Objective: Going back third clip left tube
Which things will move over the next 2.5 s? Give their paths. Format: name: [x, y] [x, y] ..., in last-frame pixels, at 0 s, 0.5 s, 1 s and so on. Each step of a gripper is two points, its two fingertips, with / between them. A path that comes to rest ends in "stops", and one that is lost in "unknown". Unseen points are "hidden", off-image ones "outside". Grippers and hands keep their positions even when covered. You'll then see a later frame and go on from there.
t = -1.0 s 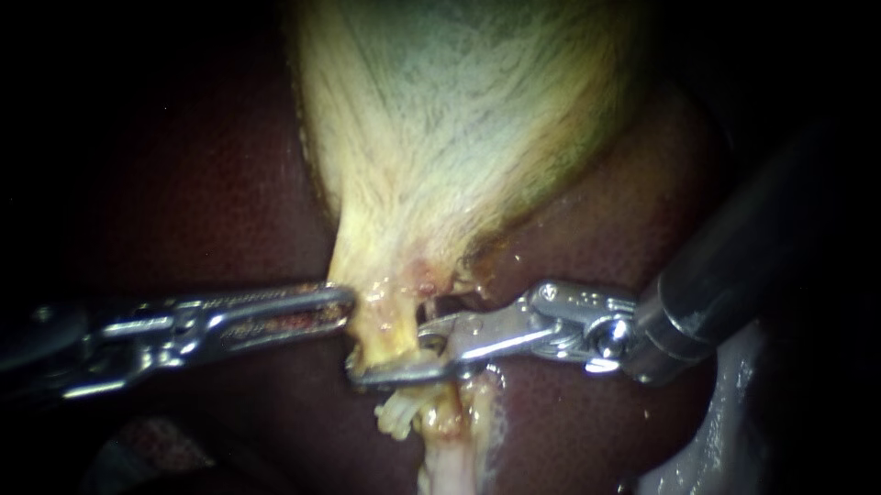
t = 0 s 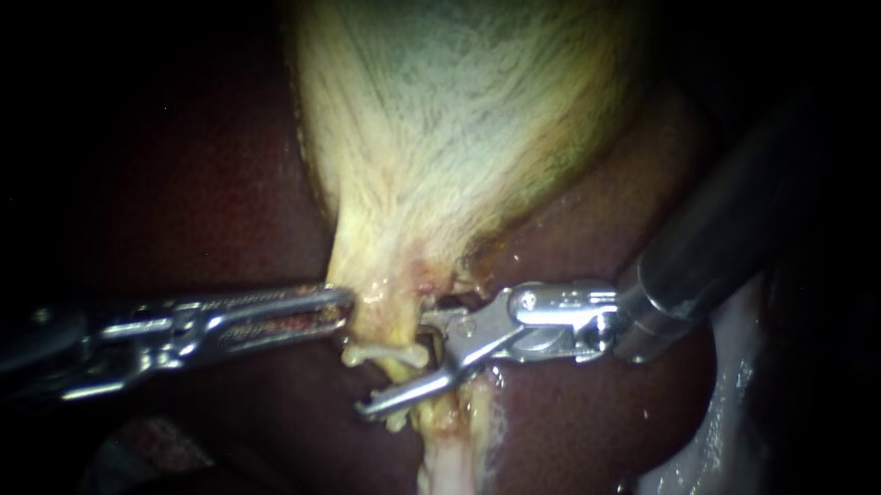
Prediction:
white surgical clip: [385, 355] [394, 359] [395, 357] [396, 356] [403, 353] [421, 347]
left gripper: [354, 296]/[347, 320] [350, 296]/[344, 322] [353, 294]/[347, 320] [356, 291]/[349, 318] [370, 289]/[363, 315] [400, 287]/[393, 312]
right gripper: [361, 410]/[359, 326] [391, 430]/[385, 348] [448, 402]/[441, 319] [504, 374]/[497, 290] [537, 359]/[529, 274] [534, 363]/[527, 278]

